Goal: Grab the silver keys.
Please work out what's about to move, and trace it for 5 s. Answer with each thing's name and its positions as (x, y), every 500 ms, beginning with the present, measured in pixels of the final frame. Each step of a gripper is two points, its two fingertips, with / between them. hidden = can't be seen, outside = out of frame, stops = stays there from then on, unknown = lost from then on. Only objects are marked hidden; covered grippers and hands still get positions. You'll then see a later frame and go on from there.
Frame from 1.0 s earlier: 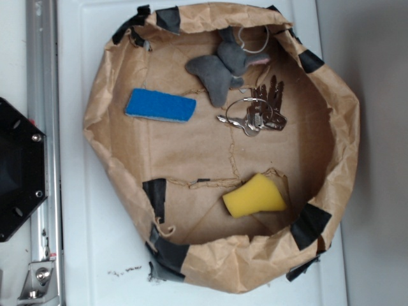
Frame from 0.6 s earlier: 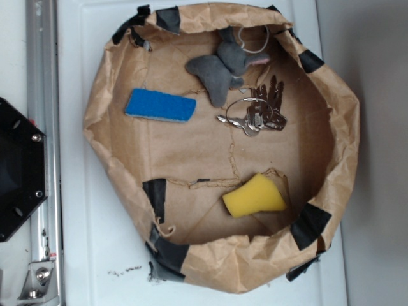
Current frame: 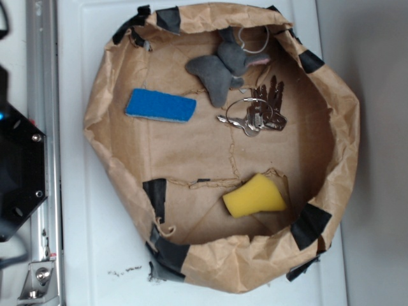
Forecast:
robot's right gripper: (2, 114)/outside (94, 121)/(97, 211) (162, 113)/(164, 187) (166, 107)/(165, 175) (185, 108)/(184, 174) (229, 99)/(230, 158) (250, 96)/(251, 156) (254, 82)/(252, 139) (253, 92)/(250, 145) (251, 99)/(249, 142) (242, 111)/(240, 139)

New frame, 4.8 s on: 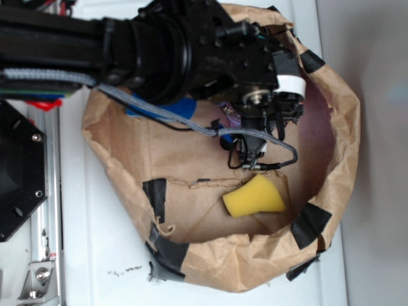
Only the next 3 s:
robot's right gripper: (248, 105)/(246, 140) (228, 122)/(227, 139) (224, 135)/(223, 152) (208, 154)/(205, 173) (205, 146)/(206, 165) (185, 127)/(186, 147) (195, 116)/(197, 137)

